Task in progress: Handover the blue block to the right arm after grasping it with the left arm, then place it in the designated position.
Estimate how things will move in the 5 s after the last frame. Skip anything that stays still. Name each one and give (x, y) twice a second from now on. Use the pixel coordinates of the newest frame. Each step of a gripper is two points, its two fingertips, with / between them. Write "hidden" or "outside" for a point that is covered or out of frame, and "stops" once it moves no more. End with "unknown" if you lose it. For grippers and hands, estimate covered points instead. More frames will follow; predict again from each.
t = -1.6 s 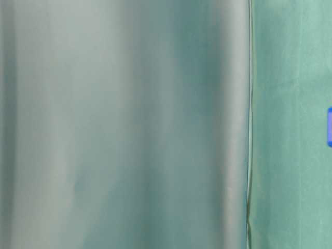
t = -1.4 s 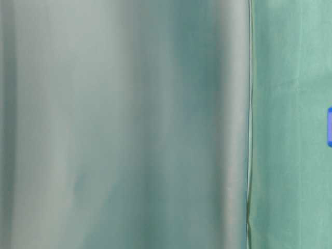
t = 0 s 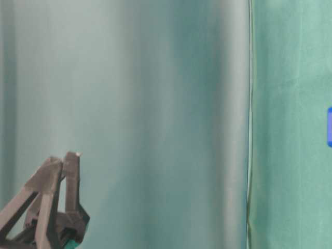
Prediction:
blue block: (330, 127) (330, 127) (330, 127) (330, 127) (330, 127) (330, 127) (330, 127) (330, 127) (330, 127) (330, 127) (320, 129)
left gripper: (56, 159)/(73, 154) (112, 147)/(114, 143) (157, 147)/(152, 139) (155, 145)/(151, 137) (154, 144)/(150, 136) (154, 144)/(150, 136) (211, 138)/(198, 133) (281, 130)/(256, 129) (317, 129)/(295, 128) (327, 131)/(321, 128) (329, 131)/(324, 129)

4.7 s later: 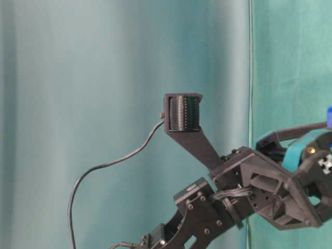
blue block: (330, 127) (314, 130) (261, 132) (120, 144) (99, 148) (100, 149) (100, 148) (87, 152) (66, 158) (44, 164) (36, 166)
left gripper: (331, 132)/(331, 128) (328, 130)/(319, 130) (283, 128)/(270, 131) (133, 137)/(130, 140) (111, 141)/(108, 144) (112, 141)/(109, 145) (112, 141)/(109, 145) (97, 144)/(97, 148) (71, 149)/(78, 153) (46, 154)/(59, 159) (36, 156)/(51, 161)

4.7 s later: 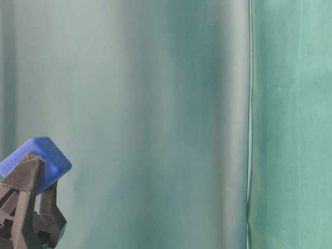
blue block: (35, 166) (36, 166) (36, 166) (37, 166) (37, 166) (39, 166) (39, 166) (40, 166) (41, 166) (43, 166) (44, 166)
left gripper: (35, 156)/(51, 161) (36, 156)/(52, 161) (37, 156)/(52, 161) (38, 155)/(53, 161) (39, 155)/(53, 160) (41, 156)/(54, 160) (41, 156)/(54, 160) (44, 157)/(57, 162) (46, 158)/(59, 163) (48, 158)/(61, 164) (46, 163)/(62, 166)
right gripper: outside outside outside outside outside (51, 29)/(0, 40) (61, 129)/(1, 142) (65, 150)/(4, 161) (69, 169)/(7, 178) (71, 178)/(10, 185) (68, 178)/(12, 186)

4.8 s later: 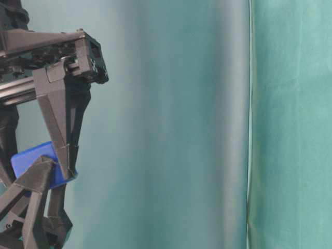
blue block: (44, 166) (45, 166) (31, 106) (37, 95) (49, 82) (50, 77) (49, 76) (49, 76) (57, 73) (75, 65) (103, 46)
left gripper: (49, 159)/(61, 164) (43, 170)/(62, 169) (34, 208)/(58, 193) (39, 207)/(61, 192) (40, 207)/(62, 191) (40, 207)/(62, 191) (40, 207)/(62, 191) (40, 207)/(62, 191) (40, 207)/(61, 191) (38, 206)/(60, 191) (37, 205)/(59, 190)
right gripper: (69, 178)/(11, 186) (67, 178)/(13, 186) (55, 116)/(3, 127) (49, 103)/(9, 116) (35, 97)/(39, 94) (29, 95)/(46, 87) (27, 94)/(45, 87) (27, 94)/(45, 87) (36, 92)/(53, 84) (57, 84)/(71, 76) (90, 67)/(101, 56)

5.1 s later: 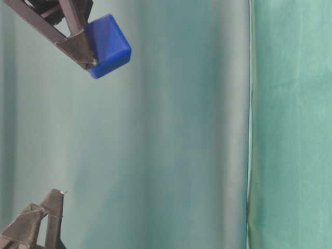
blue block: (103, 46) (103, 46) (118, 50) (200, 83) (284, 116) hidden hidden hidden hidden hidden hidden
right gripper: (91, 67)/(102, 56) (91, 67)/(102, 56) (107, 71)/(115, 60) (200, 106)/(194, 99) (293, 142)/(274, 139) (330, 158)/(307, 157) (331, 162)/(310, 161) (331, 166)/(314, 165) (254, 151)/(243, 148) (157, 130)/(154, 126) (93, 100)/(98, 101)

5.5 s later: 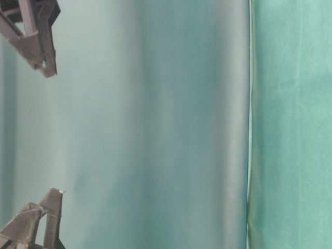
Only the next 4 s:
right gripper: (39, 68)/(51, 76) (43, 47)/(55, 59) stops

